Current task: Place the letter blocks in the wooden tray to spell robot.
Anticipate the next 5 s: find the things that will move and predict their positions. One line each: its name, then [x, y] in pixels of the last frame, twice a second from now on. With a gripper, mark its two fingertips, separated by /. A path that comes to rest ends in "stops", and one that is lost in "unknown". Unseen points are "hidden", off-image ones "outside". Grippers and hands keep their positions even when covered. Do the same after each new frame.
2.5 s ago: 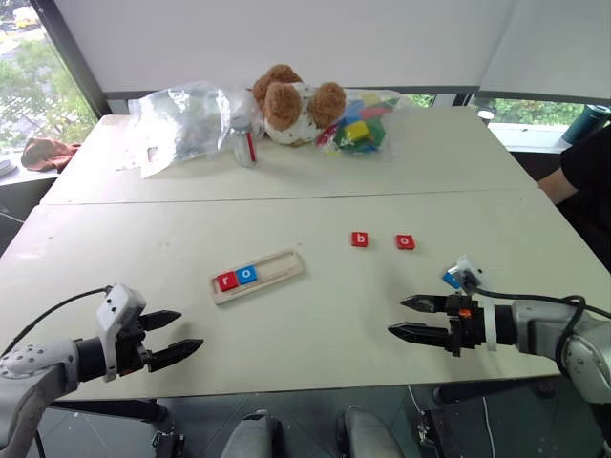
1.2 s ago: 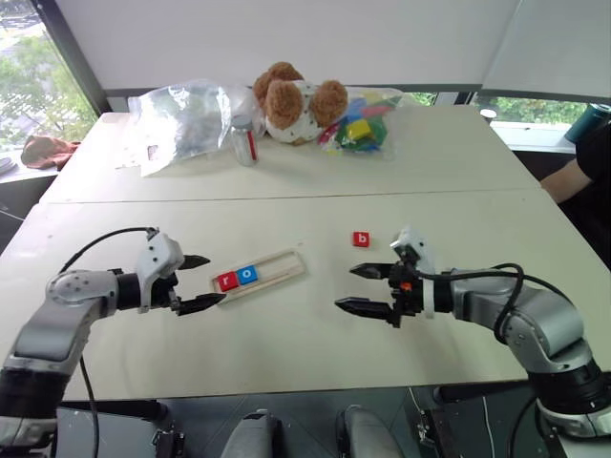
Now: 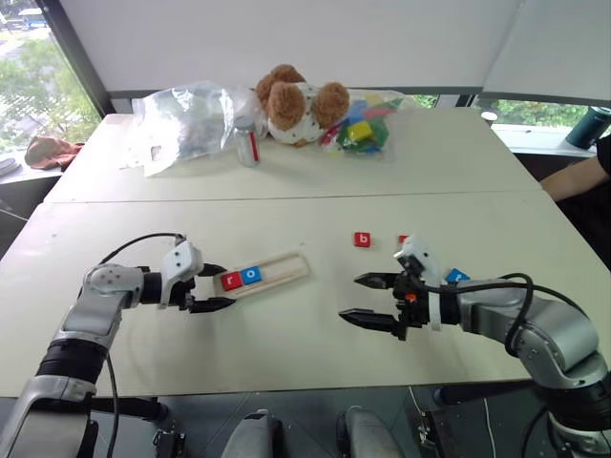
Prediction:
wooden tray: [262, 276] [308, 284] [327, 287] stops
red letter r block: [231, 281] [278, 281] [297, 281] stops
blue letter o block: [251, 275] [297, 280] [316, 282] stops
red letter b block: [359, 239] [359, 239] [359, 239] [359, 239] [359, 237] [372, 246] [406, 275] [421, 288] [421, 288] [421, 288] [364, 256]
left gripper: [228, 270]/[237, 301] [277, 269]/[278, 303] [274, 260]/[275, 299] [240, 250]/[246, 291] [242, 252]/[252, 296] [252, 254]/[261, 296] [269, 253]/[274, 295] [267, 256]/[271, 297] [269, 262]/[268, 309] [259, 264]/[263, 309] [246, 259]/[252, 301]
right gripper: [353, 281]/[338, 313] [400, 263]/[373, 287] [397, 242]/[365, 258] [368, 230]/[337, 240] [368, 232]/[342, 238] [382, 243]/[361, 247] [417, 269]/[385, 272] [449, 269]/[411, 276] [429, 271]/[420, 307] [423, 278]/[419, 305] [367, 245]/[363, 266]

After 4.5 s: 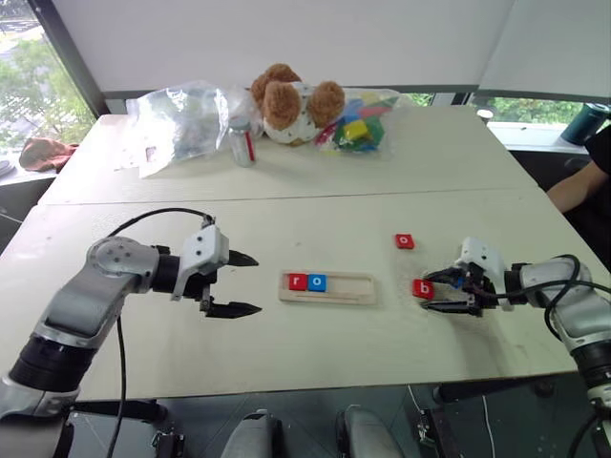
red letter b block: [421, 288] [364, 256] [343, 282] [333, 281] [327, 281] stops
red letter o block: [404, 241] hidden [404, 241] [404, 241] [404, 241] hidden hidden [404, 241] [401, 240] [404, 260] [410, 291]
left gripper: [259, 264]/[263, 309] [246, 259]/[252, 301] [251, 270]/[259, 312] [256, 267]/[264, 309] [256, 266]/[266, 307] [257, 267]/[267, 308] [261, 266]/[273, 306] [277, 255]/[286, 295] [274, 258]/[285, 300] [279, 260]/[286, 303] [288, 269]/[289, 316]
right gripper: [423, 278]/[419, 305] [367, 245]/[363, 266] [345, 272]/[345, 292] [334, 271]/[333, 291] [327, 271]/[326, 291] [330, 257]/[326, 286] [355, 219]/[338, 250] [420, 244]/[385, 248] [411, 239]/[388, 240] [414, 258]/[395, 261] [423, 283]/[397, 285]

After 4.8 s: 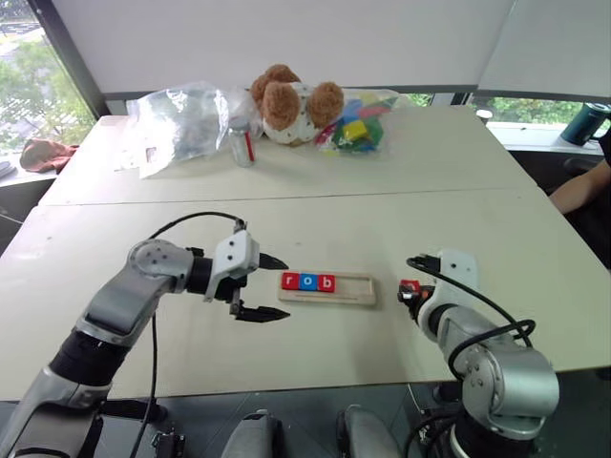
red letter o block: [410, 287] [410, 296] [410, 296] [410, 296] [385, 272] [357, 270] [347, 280] [344, 283] [343, 287] [343, 290] [342, 293]
left gripper: [289, 268]/[290, 315] [285, 270]/[287, 317] [277, 267]/[281, 313] [268, 265]/[274, 309] [265, 265]/[270, 308] [266, 266]/[272, 309] [268, 266]/[276, 309] [269, 265]/[278, 307] [269, 262]/[278, 303] stops
right gripper: [420, 285]/[400, 288] [428, 281]/[393, 281] [419, 279]/[399, 292] [411, 278]/[404, 304] [386, 263]/[381, 283] [357, 261]/[355, 282] [347, 270]/[345, 291] [341, 273]/[340, 294] [338, 263]/[337, 292] [337, 252]/[338, 291] [340, 250]/[338, 289]

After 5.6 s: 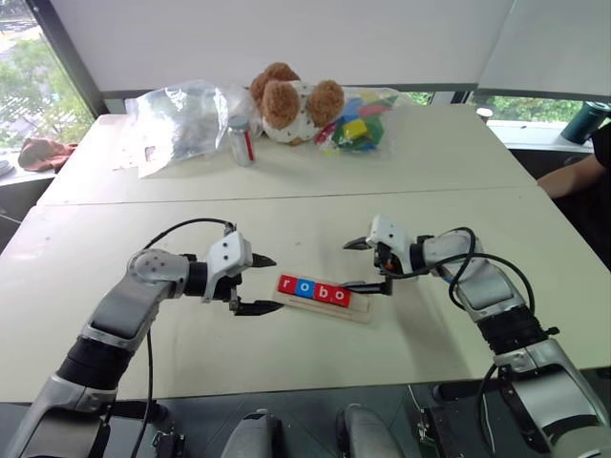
blue letter t block: hidden [453, 278] [452, 276] [436, 271] [417, 266] [397, 260] [400, 260] [400, 260] [394, 261] [381, 275] [368, 288]
left gripper: [277, 263]/[284, 304] [293, 260]/[301, 304] [302, 259]/[310, 302] [300, 259]/[308, 301] [296, 259]/[304, 301] [291, 259]/[300, 301] [270, 254]/[279, 295] [253, 255]/[262, 296] [252, 256]/[261, 297] [256, 257]/[264, 298] [260, 259]/[268, 299]
right gripper: [343, 247]/[339, 286] [440, 224]/[411, 234] [464, 260]/[429, 263] [448, 267]/[417, 269] [429, 263]/[401, 264] [410, 259]/[385, 260] [408, 240]/[392, 275] [397, 248]/[393, 282] [393, 253]/[390, 271] [380, 266]/[377, 285] [367, 279]/[363, 298]

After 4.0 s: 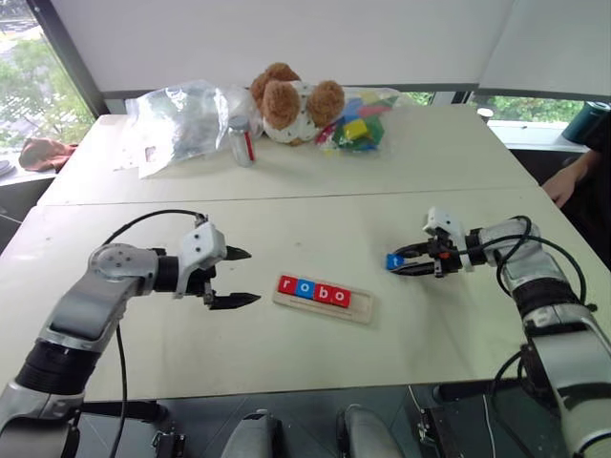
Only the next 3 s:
blue letter t block: [394, 261] [381, 275] [368, 288] [358, 299] stops
left gripper: [252, 256]/[261, 297] [256, 257]/[264, 298] [260, 259]/[268, 299] [263, 260]/[271, 301] [264, 261]/[272, 301] stops
right gripper: [393, 253]/[390, 271] [380, 266]/[377, 285] [367, 279]/[363, 298] [356, 288]/[351, 309] [356, 274]/[351, 315] [360, 268]/[361, 313] [358, 266]/[359, 311]

